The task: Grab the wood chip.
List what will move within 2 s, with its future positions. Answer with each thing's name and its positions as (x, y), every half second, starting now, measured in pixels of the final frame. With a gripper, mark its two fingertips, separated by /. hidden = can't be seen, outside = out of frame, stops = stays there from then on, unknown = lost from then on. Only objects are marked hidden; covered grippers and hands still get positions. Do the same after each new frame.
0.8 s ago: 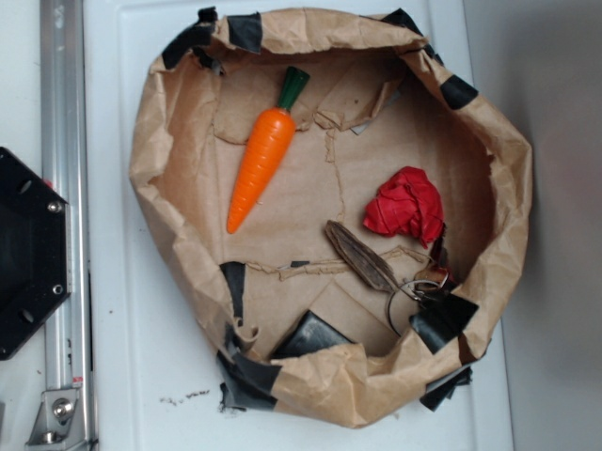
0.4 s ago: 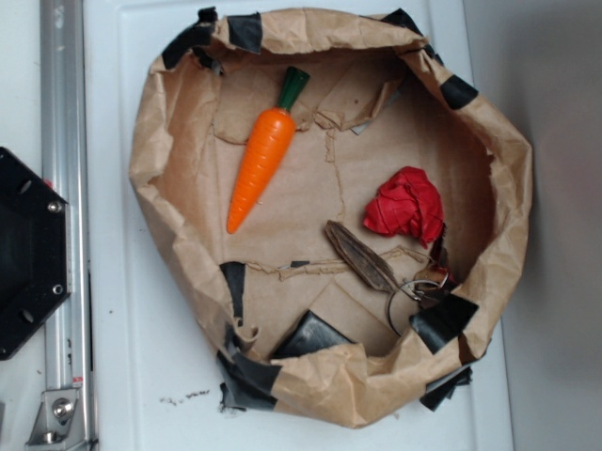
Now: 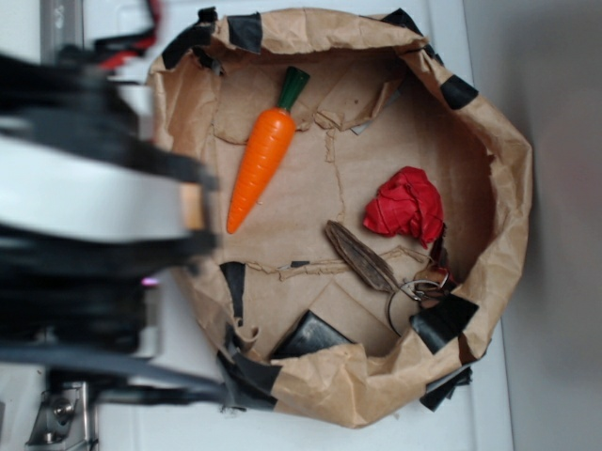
crumpled red paper: (405, 207) hidden hidden (419, 210) (431, 217)
black robot gripper: (174, 160)/(169, 268) (295, 154)/(288, 268) (371, 173)/(359, 285) (373, 202)/(360, 302) (368, 212)/(357, 296)

